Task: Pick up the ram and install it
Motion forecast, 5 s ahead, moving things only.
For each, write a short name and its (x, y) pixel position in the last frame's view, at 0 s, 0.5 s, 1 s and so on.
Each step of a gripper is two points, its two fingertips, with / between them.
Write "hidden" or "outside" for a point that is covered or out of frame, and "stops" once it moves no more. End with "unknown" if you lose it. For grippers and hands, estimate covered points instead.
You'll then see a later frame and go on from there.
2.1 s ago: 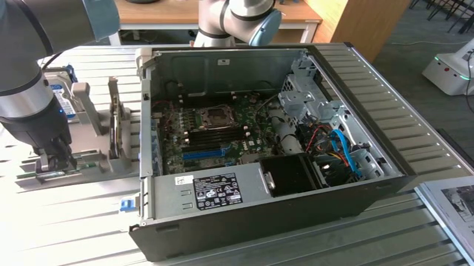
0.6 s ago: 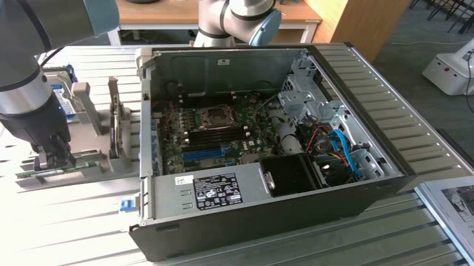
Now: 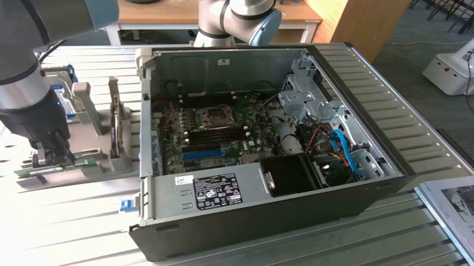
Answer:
green RAM stick: (57, 168) (56, 166) (55, 163) (54, 161) (52, 158) (51, 155) (49, 151) (46, 147) (44, 142) (41, 137) (39, 132)
black robot gripper: (67, 166)/(68, 163) (67, 164)/(67, 160) (66, 161)/(66, 157) (64, 158)/(65, 155) (63, 156)/(64, 152) (62, 152)/(63, 149) (60, 149)/(61, 145) (58, 144)/(59, 140) (56, 139)/(57, 135) (54, 134)/(55, 130) (52, 129)/(52, 125)

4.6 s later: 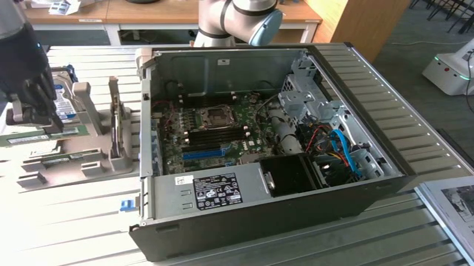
green RAM stick: (41, 136) (38, 131) (36, 125) (34, 120) (31, 115) (29, 110) (27, 105) (25, 102) (24, 99) (28, 99) (32, 99)
black robot gripper: (53, 133)/(54, 129) (51, 128)/(52, 124) (49, 122)/(50, 119) (46, 117)/(47, 114) (43, 112)/(44, 108) (41, 107)/(41, 103) (38, 102)/(39, 99) (36, 99)/(37, 95) (34, 95)/(35, 92) (38, 95)/(39, 91) (42, 95)/(43, 91)

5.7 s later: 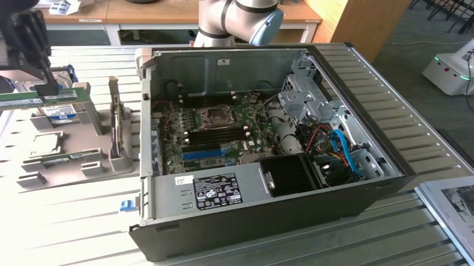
green RAM stick: (38, 99) (48, 98) (58, 97) (70, 96) (83, 95) (97, 95) (111, 94) (125, 93) (139, 93) (153, 92) (166, 91)
black robot gripper: (48, 95)/(49, 91) (61, 94)/(62, 90) (75, 93)/(75, 90) (88, 93)/(89, 89) (100, 92)/(101, 88) (114, 91)/(115, 87) (128, 90)/(128, 87) (142, 90)/(142, 86) (156, 89)/(156, 85) (169, 88)/(169, 84) (183, 87)/(183, 84)

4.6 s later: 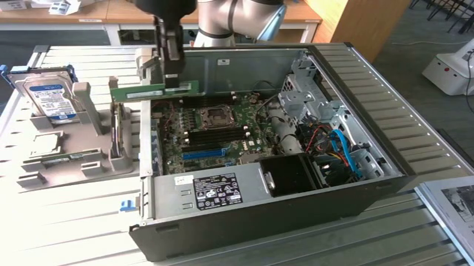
green RAM stick: (156, 92) (169, 91) (183, 90) (196, 89) (207, 88) (216, 88) (217, 88) (219, 88) (221, 87) (221, 88) (221, 91)
black robot gripper: (172, 88)/(172, 84) (185, 87)/(185, 83) (199, 86)/(199, 83) (211, 85)/(211, 82) (224, 85)/(223, 81) (234, 84)/(233, 81) (235, 84)/(234, 80) (236, 84)/(236, 80) (238, 84)/(237, 80) (238, 85)/(238, 81) (238, 88)/(237, 84)

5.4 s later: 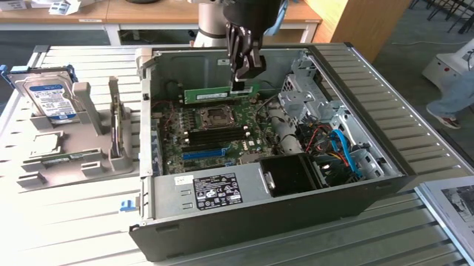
green RAM stick: (221, 94) (221, 95) (221, 97) (221, 98) (220, 96) (219, 95) (218, 92) (217, 89) (216, 87) stops
black robot gripper: (238, 90)/(237, 86) (237, 92)/(237, 88) (237, 94)/(236, 90) (237, 95)/(236, 91) (236, 93)/(236, 90) (236, 92)/(235, 88) (234, 89)/(234, 85) (233, 86)/(232, 82) stops

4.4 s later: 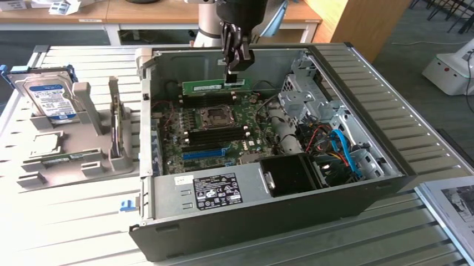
green RAM stick: (216, 86) (216, 86) (216, 86) (216, 86) (216, 86) (216, 87) (216, 89) (216, 91) (216, 93) (216, 95) (216, 98)
black robot gripper: (231, 83)/(230, 79) (231, 83)/(230, 79) (231, 83)/(230, 79) (231, 83)/(230, 79) (231, 83)/(230, 80) (231, 84)/(230, 80) (231, 86)/(230, 82) (231, 88)/(230, 84) (230, 90)/(230, 86) (230, 92)/(229, 88) (230, 95)/(229, 91)

